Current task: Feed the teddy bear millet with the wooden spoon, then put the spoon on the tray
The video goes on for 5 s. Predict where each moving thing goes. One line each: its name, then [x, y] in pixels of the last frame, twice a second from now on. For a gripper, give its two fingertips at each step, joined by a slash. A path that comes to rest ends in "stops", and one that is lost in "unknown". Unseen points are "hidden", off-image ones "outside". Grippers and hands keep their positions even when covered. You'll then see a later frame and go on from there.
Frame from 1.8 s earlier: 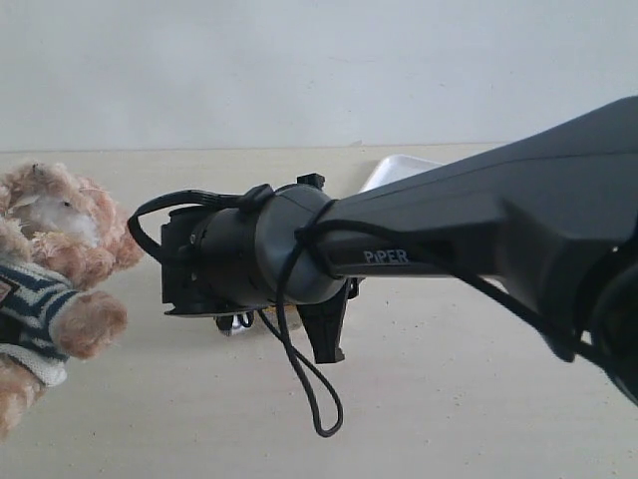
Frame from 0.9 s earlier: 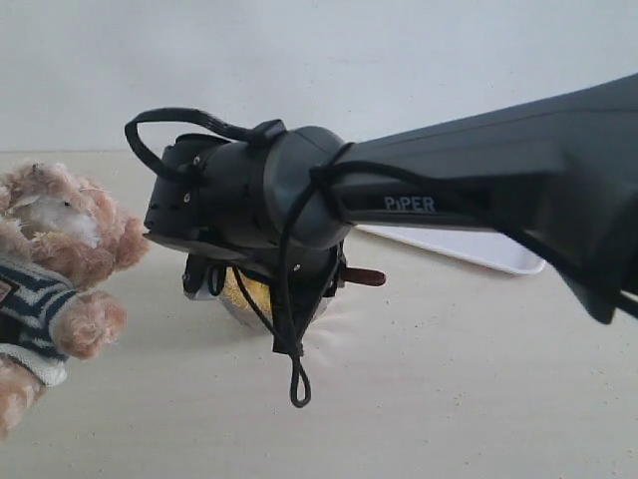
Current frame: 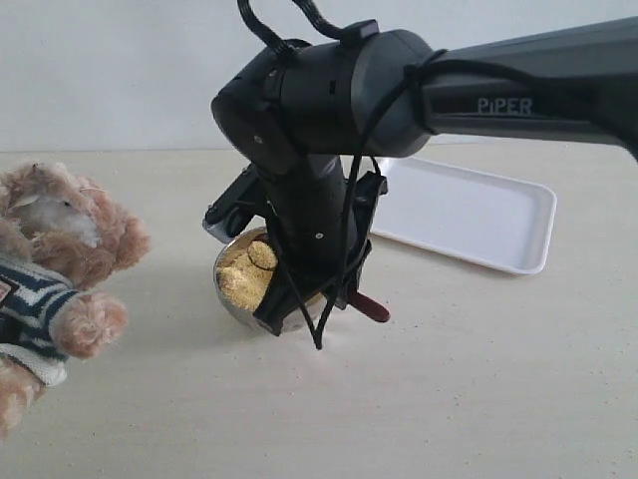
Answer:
dark red wooden spoon: [317, 284] [313, 286] [315, 302] [316, 302] [308, 304] [300, 306] [275, 288] [238, 257] [158, 249] [104, 228] [90, 229]
robot's right gripper: [339, 306]/[348, 293] [334, 313]/[345, 301] [331, 333]/[343, 322] [330, 333]/[343, 323] [333, 332]/[345, 321] [329, 333]/[341, 322] [315, 332]/[328, 322] [262, 294]/[276, 283] [185, 296]/[202, 283] [135, 276]/[154, 262] [116, 274]/[133, 260]

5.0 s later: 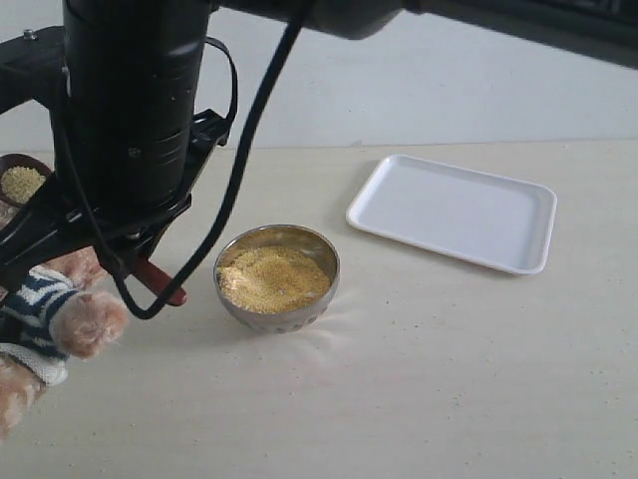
dark red wooden spoon: [90, 229] hidden hidden hidden hidden hidden hidden hidden [191, 112] hidden hidden
robot's right gripper: [116, 274]/[133, 260] [148, 259]/[159, 241] [143, 252]/[147, 232] [151, 218]/[154, 198] [152, 212]/[154, 192] [177, 224]/[178, 205] [164, 200]/[164, 181] [141, 182]/[140, 162] [248, 143]/[256, 124] [395, 232]/[393, 215] [370, 238]/[364, 224]

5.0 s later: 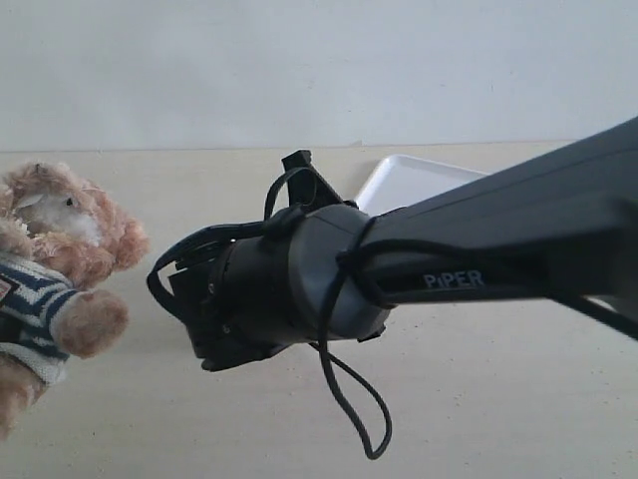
dark red wooden spoon: hidden hidden hidden hidden hidden hidden hidden [315, 285] [323, 295] [321, 284] [319, 272]
robot's right gripper: [370, 238]/[364, 224] [371, 253]/[365, 239] [342, 256]/[339, 241] [353, 242]/[349, 227] [379, 255]/[375, 240] [367, 274]/[363, 259] [369, 286]/[366, 271] [348, 298]/[347, 282] [357, 316]/[357, 300] [359, 307]/[360, 291] [347, 290]/[350, 275]

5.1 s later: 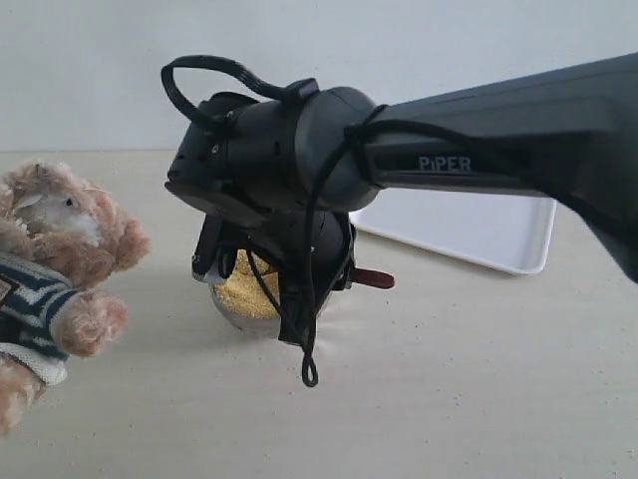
dark red wooden spoon: [318, 269] [320, 275] [325, 296] [326, 299] [285, 284] [198, 275] [157, 257] [116, 238] [98, 242] hidden hidden
robot's right gripper: [345, 287]/[348, 271] [351, 297]/[357, 283] [337, 329]/[347, 318] [350, 327]/[360, 315] [319, 328]/[329, 316] [221, 316]/[234, 301] [191, 312]/[205, 297] [152, 281]/[167, 266] [144, 270]/[153, 253] [166, 241]/[167, 222] [178, 215]/[178, 196]

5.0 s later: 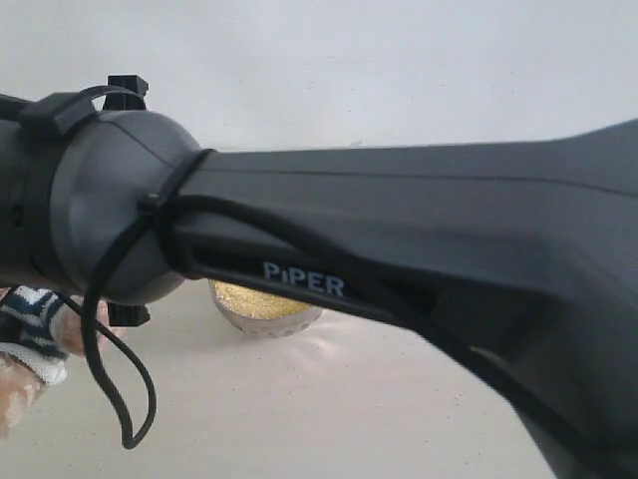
dark red wooden spoon: hidden hidden [112, 186] [113, 181] hidden [351, 165] [459, 227] [501, 214] [495, 194] [470, 180] [470, 173]
robot's right gripper: [178, 215]/[178, 196] [168, 189]/[167, 170] [155, 190]/[153, 170] [155, 183]/[154, 163] [142, 148]/[148, 128] [329, 189]/[341, 171] [482, 263]/[500, 252] [517, 235]/[535, 230] [497, 227]/[511, 222] [476, 215]/[489, 213] [467, 199]/[479, 198]

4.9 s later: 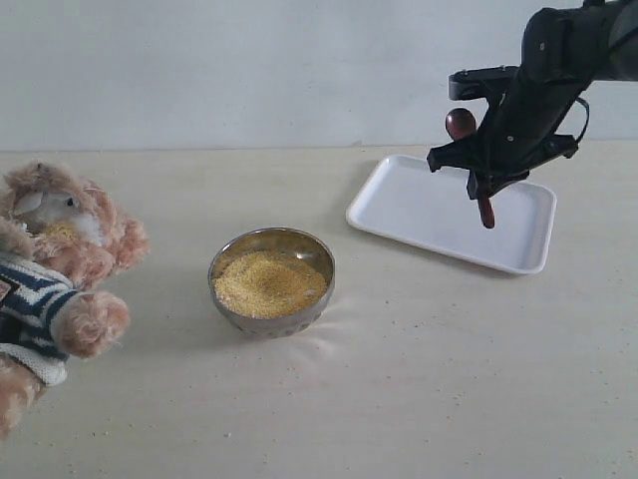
dark red wooden spoon: [473, 168] [461, 196] [459, 207] stops
robot's right gripper: [471, 197]/[483, 195] [460, 219]/[472, 218] [453, 227]/[480, 224] [450, 203]/[487, 198] [551, 72]/[553, 71] outside outside outside outside outside outside

